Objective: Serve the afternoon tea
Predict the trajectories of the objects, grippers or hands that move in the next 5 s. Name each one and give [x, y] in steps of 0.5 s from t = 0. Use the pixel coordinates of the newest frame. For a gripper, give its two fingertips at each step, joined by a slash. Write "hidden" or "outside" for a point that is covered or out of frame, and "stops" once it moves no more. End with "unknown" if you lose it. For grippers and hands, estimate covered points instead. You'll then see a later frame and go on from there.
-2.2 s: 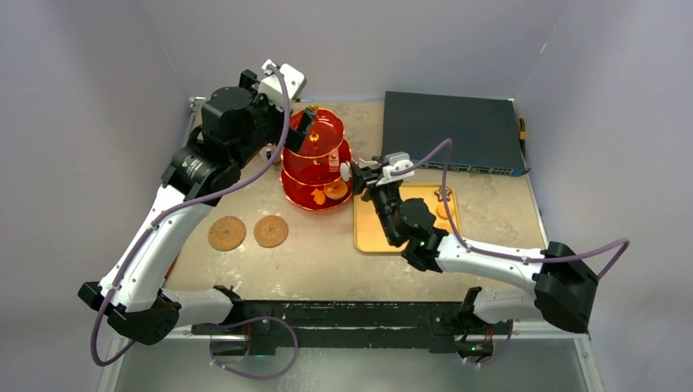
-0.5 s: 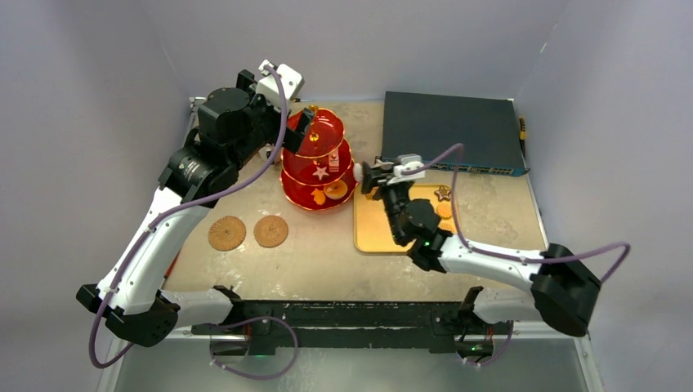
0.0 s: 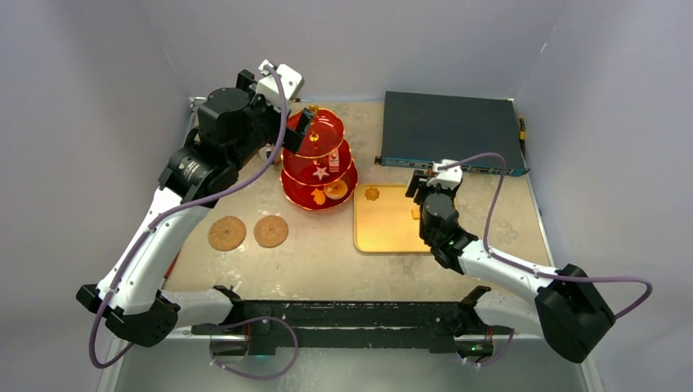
robot's right gripper: [417, 172]/[439, 176] [440, 175]/[461, 182] [439, 173]/[459, 180] [439, 170]/[458, 178] [440, 170]/[459, 178] [423, 170]/[440, 175] [403, 174]/[421, 178] [404, 170]/[424, 174] [401, 174]/[421, 178] [401, 175]/[418, 178] [369, 166]/[386, 166]

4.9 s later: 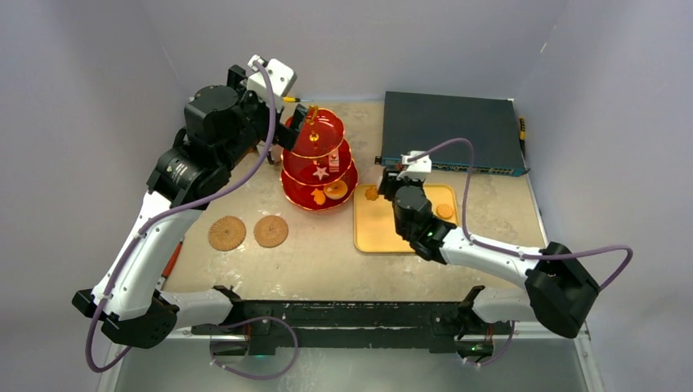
robot's left gripper: [265, 94]/[302, 117] [264, 97]/[301, 120] [265, 99]/[302, 122] [265, 101]/[302, 124] [264, 102]/[301, 125] [280, 106]/[314, 130] [303, 109]/[321, 123] [311, 115]/[314, 117] [307, 116]/[309, 118] [289, 113]/[308, 123] [265, 116]/[294, 130]
robot's right gripper: [385, 169]/[403, 170] [327, 166]/[345, 162] [307, 162]/[325, 157] [297, 165]/[316, 160] [299, 163]/[324, 157] [342, 168]/[366, 164] [367, 183]/[391, 181] [372, 186]/[395, 185] [366, 181]/[388, 179] [365, 177]/[381, 175] [370, 163]/[387, 161]

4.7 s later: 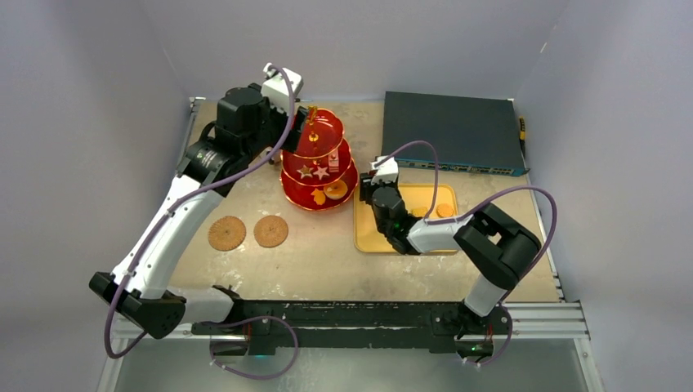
robot's left gripper: [275, 115]/[301, 128] [263, 116]/[292, 129] [261, 116]/[291, 129] [261, 116]/[290, 129] [261, 116]/[290, 129] stops
robot's right gripper: [364, 176]/[380, 174] [374, 151]/[392, 149] [344, 110]/[363, 106] [323, 116]/[341, 108] [321, 118]/[346, 108] [384, 157]/[409, 154] [407, 192]/[430, 195] [419, 191]/[441, 197] [417, 189]/[439, 194] [415, 187]/[433, 192] [409, 177]/[426, 181]

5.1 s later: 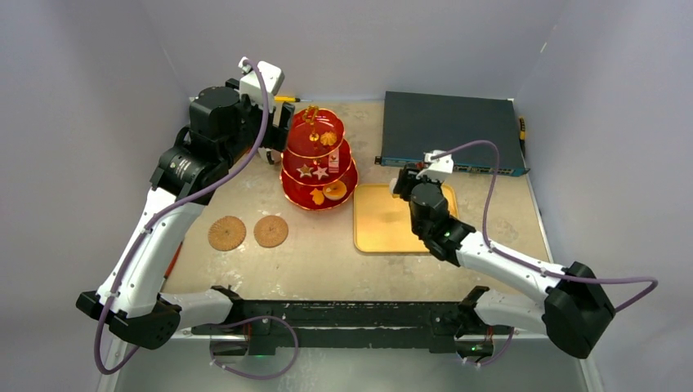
rectangular yellow biscuit: hidden [356, 146] hidden hidden [308, 144] stops
robot's right gripper: [401, 169]/[418, 172] [364, 125]/[383, 126] [314, 121]/[334, 118] [308, 120]/[328, 117] [315, 120]/[341, 116] [383, 147]/[408, 147] [423, 174]/[446, 180] [437, 185]/[458, 194] [444, 188]/[465, 198] stops

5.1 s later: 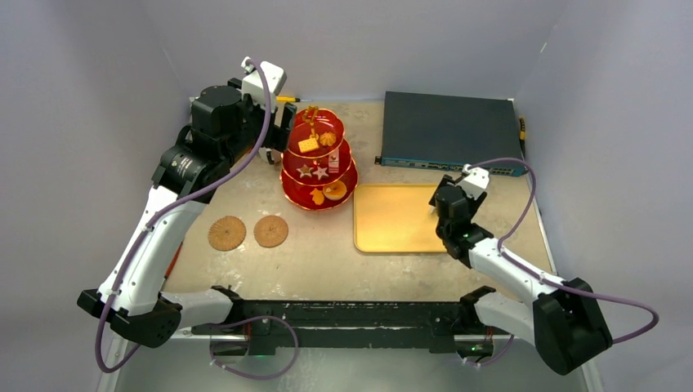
robot's left gripper: [263, 110]/[292, 124] [262, 108]/[292, 123] [264, 108]/[292, 122] [290, 111]/[314, 126] [308, 114]/[316, 119] [311, 111]/[311, 111] [299, 116]/[312, 119] [306, 102]/[331, 121] [307, 108]/[314, 114] [314, 116]/[314, 116] [287, 110]/[320, 111]
robot's right gripper: [443, 188]/[463, 197] [442, 186]/[458, 193] [438, 180]/[454, 186] [411, 169]/[427, 172] [406, 169]/[423, 172] stops

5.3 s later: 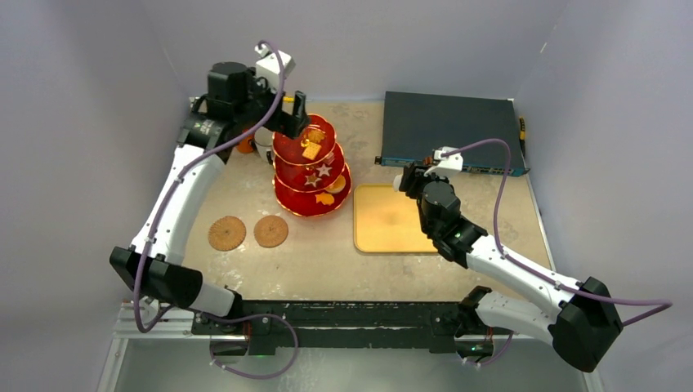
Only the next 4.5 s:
robot's left gripper: [281, 105]/[310, 121] [290, 118]/[298, 142] [302, 121]/[305, 139] [310, 116]/[312, 131] [315, 119]/[316, 126] [313, 123]/[313, 123] [314, 126]/[315, 136] [320, 131]/[320, 132] [321, 127]/[322, 128] [311, 123]/[312, 124]

